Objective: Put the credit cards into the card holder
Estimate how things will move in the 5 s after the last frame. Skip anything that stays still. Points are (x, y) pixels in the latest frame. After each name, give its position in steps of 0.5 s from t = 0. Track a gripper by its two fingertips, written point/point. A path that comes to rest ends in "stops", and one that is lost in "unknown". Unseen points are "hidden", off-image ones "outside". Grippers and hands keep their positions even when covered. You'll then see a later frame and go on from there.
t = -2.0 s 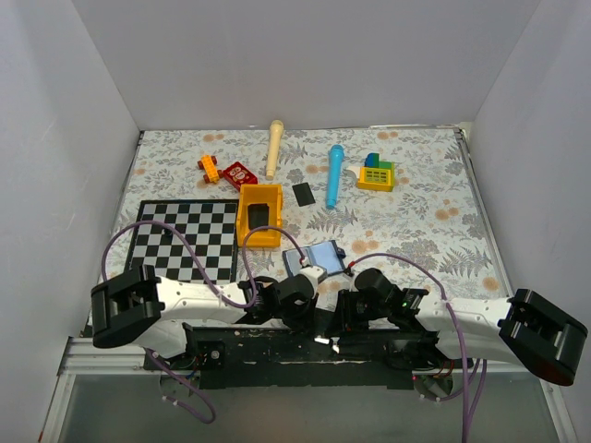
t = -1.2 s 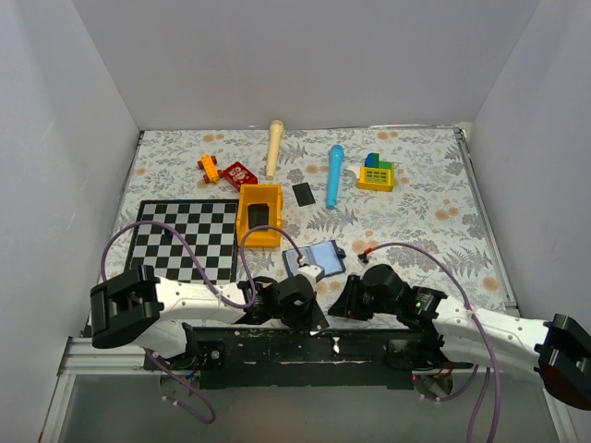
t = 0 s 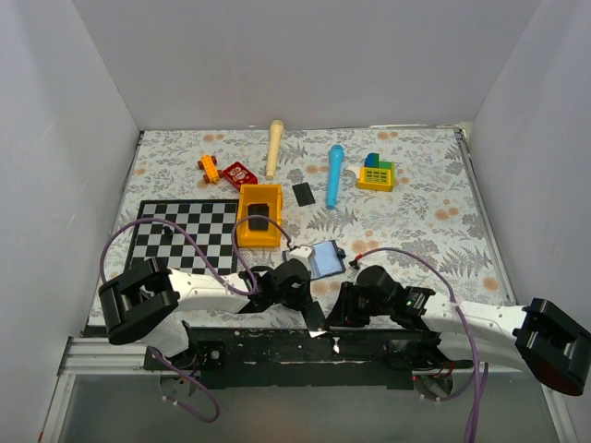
robot's left gripper: (311, 301)/(312, 301) (311, 302)/(312, 302) (311, 303)/(312, 303) (312, 307)/(313, 307) (312, 308)/(313, 308) (311, 308)/(313, 309) (311, 308)/(312, 309) (298, 302)/(301, 303) (294, 323)/(297, 324) (296, 334)/(298, 335) (299, 334)/(301, 335)
robot's right gripper: (325, 321)/(331, 322) (328, 325)/(334, 326) (329, 331)/(335, 333) (324, 331)/(331, 332) (324, 331)/(329, 332) (318, 321)/(322, 322) (318, 322)/(318, 322) (316, 321)/(318, 321) (316, 324)/(321, 325) (312, 332)/(318, 333) (311, 330)/(311, 330)

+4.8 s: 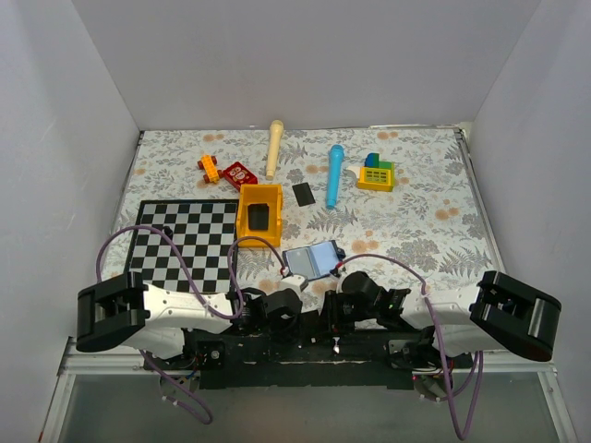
black credit card: (311, 327) (317, 303) (330, 252) (321, 250) (318, 254) (316, 256) (317, 253) (317, 252) (316, 256) stops
robot's left gripper: (299, 334)/(301, 335) (291, 308)/(298, 310) (279, 252)/(287, 251) (284, 261)/(289, 261) (283, 268)/(286, 267) stops
robot's right gripper: (311, 332)/(315, 333) (318, 309)/(318, 309) (336, 251)/(336, 251) (323, 256)/(323, 256) (320, 259)/(320, 259) (318, 261)/(318, 261) (319, 259)/(319, 259) (319, 257)/(319, 257) (319, 260)/(319, 260) stops

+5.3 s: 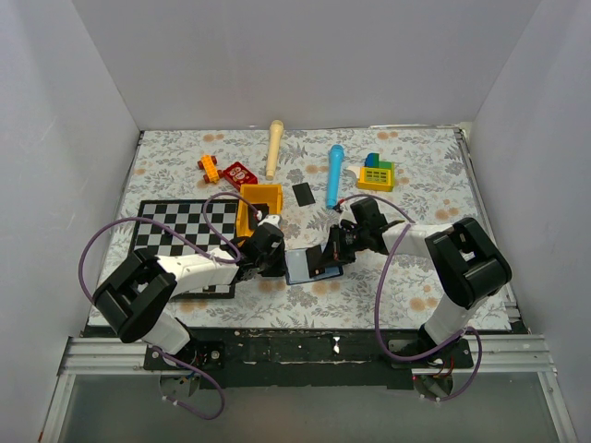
black credit card: (315, 260) (313, 261) (310, 262) (306, 264) (307, 265) (307, 265) (305, 265) stops
robot's right gripper: (316, 265)/(316, 265) (315, 267)/(315, 267) (311, 267)/(311, 267) (303, 268)/(307, 269) (310, 265)/(319, 266) (323, 263)/(323, 263) (319, 264)/(319, 264) (310, 266)/(310, 266) (311, 264)/(311, 264) (330, 263)/(333, 263) (337, 271)/(340, 270)

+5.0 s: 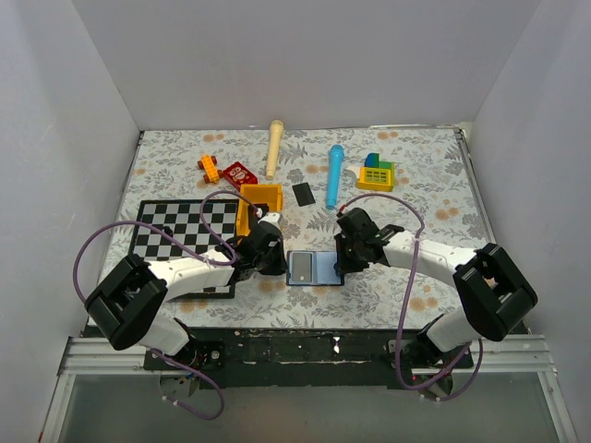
black credit card: (301, 267) (297, 264) (291, 260) (289, 261) (290, 260) (294, 261) (298, 261) stops
blue card holder: (315, 268) (311, 266) (304, 264) (301, 262) (303, 261) (307, 260) (311, 260) stops
robot's left gripper: (286, 266)/(287, 266) (286, 266)/(287, 266) (287, 267)/(288, 267) (298, 281)/(300, 281) (286, 254)/(290, 254) (270, 262)/(273, 262) (276, 266)/(278, 266) (284, 269)/(286, 269) stops
robot's right gripper: (337, 271)/(340, 271) (329, 274)/(332, 273) (319, 272)/(323, 272) (325, 266)/(329, 266) (334, 260)/(339, 260) (324, 261)/(329, 262) (321, 266)/(326, 267) (327, 263)/(333, 264) (327, 265)/(335, 266) (315, 264)/(322, 265) (305, 262)/(311, 263)

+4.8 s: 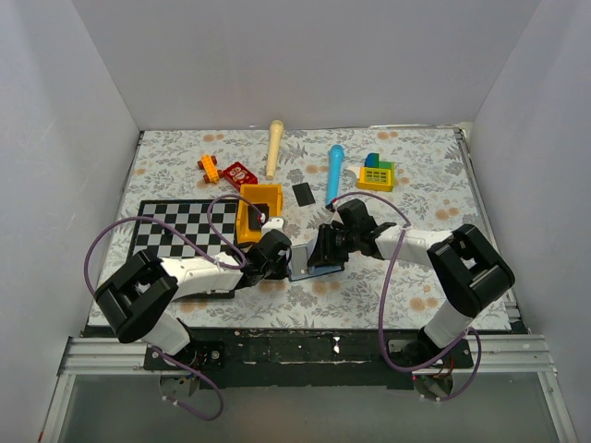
yellow bin: (260, 216) (260, 216) (260, 216) (260, 216) (260, 216) (260, 216) (260, 216) (260, 216) (265, 217) (269, 217) (274, 216)
robot's left gripper: (284, 269)/(286, 269) (285, 269)/(286, 269) (285, 269)/(286, 269) (280, 272)/(282, 272) (263, 237)/(268, 237) (242, 236)/(254, 233) (232, 233)/(240, 230) (224, 228)/(225, 227) (229, 229)/(230, 229) (239, 230)/(240, 229) (244, 229)/(245, 228)
robot's right gripper: (308, 263)/(314, 264) (299, 263)/(304, 265) (293, 260)/(298, 261) (306, 248)/(312, 248) (315, 235)/(323, 235) (301, 199)/(312, 198) (262, 183)/(271, 182) (255, 206)/(259, 205) (273, 213)/(273, 213) (283, 211)/(283, 211) (278, 213)/(286, 212)

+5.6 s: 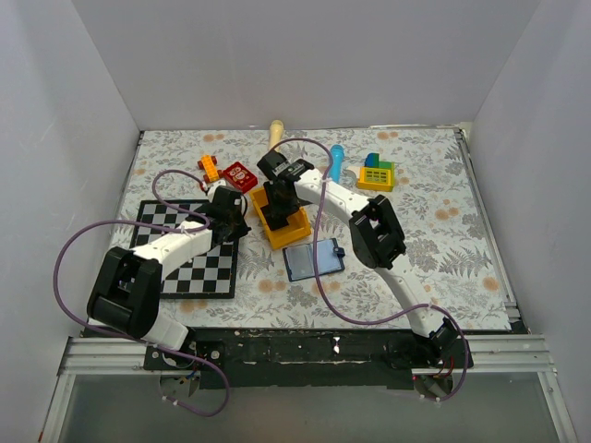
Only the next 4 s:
black credit card: (274, 217) (274, 217) (272, 217) (270, 218) (269, 219) (269, 219) (268, 219) (265, 221) (263, 225)
robot's right gripper: (277, 218)/(285, 216) (276, 218)/(286, 215) (272, 220)/(280, 217) (270, 221)/(276, 219) (265, 214)/(271, 212) (272, 214)/(279, 212) (270, 219)/(277, 218) (266, 219)/(272, 218) (263, 221)/(268, 220)

